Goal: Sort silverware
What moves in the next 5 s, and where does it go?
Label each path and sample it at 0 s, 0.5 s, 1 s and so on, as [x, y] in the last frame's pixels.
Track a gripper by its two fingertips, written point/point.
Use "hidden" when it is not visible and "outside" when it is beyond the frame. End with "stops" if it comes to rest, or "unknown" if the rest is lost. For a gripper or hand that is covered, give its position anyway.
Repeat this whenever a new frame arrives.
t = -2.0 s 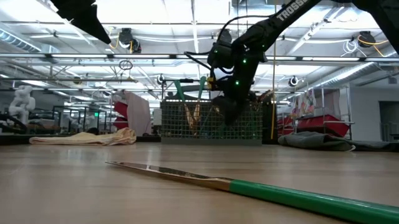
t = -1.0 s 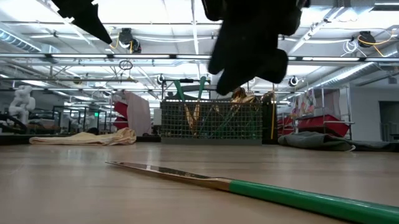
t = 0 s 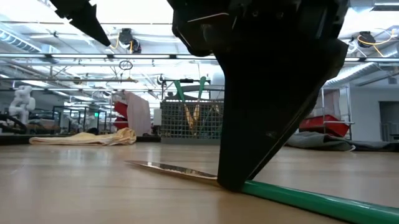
gold knife with green handle: [265, 190] [274, 177] [275, 164] [261, 132] [233, 103] [205, 74] [190, 65] [193, 83] [192, 102] [187, 107] [186, 107]
robot's left gripper: [109, 45]/[109, 45] [111, 43]/[111, 43] [111, 43]/[111, 43] [111, 43]/[111, 43] [111, 43]/[111, 43] [109, 44]/[109, 44] [109, 44]/[109, 44] [110, 42]/[110, 43] [112, 40]/[112, 40] [114, 35]/[114, 35] outside
robot's right gripper: outside [288, 223]/[288, 215] [283, 190]/[283, 189] [255, 135]/[255, 135] [217, 113]/[217, 113] [202, 73]/[202, 73] [186, 63]/[186, 63] [192, 82]/[192, 82] [192, 89]/[197, 90] [193, 43]/[199, 46] outside

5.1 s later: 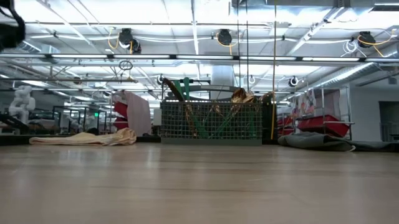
robot's left gripper: outside outside outside [44, 16]/[43, 15] [31, 28]/[30, 27] [30, 12]/[28, 11] [65, 20]/[63, 20] [99, 59]/[98, 58] stops
robot's right gripper: outside outside outside/[318, 11] [327, 21]/[315, 32] [326, 33]/[315, 43] [326, 38]/[315, 48] [328, 40]/[316, 48] [333, 53]/[319, 61] [332, 58]/[318, 63] stops

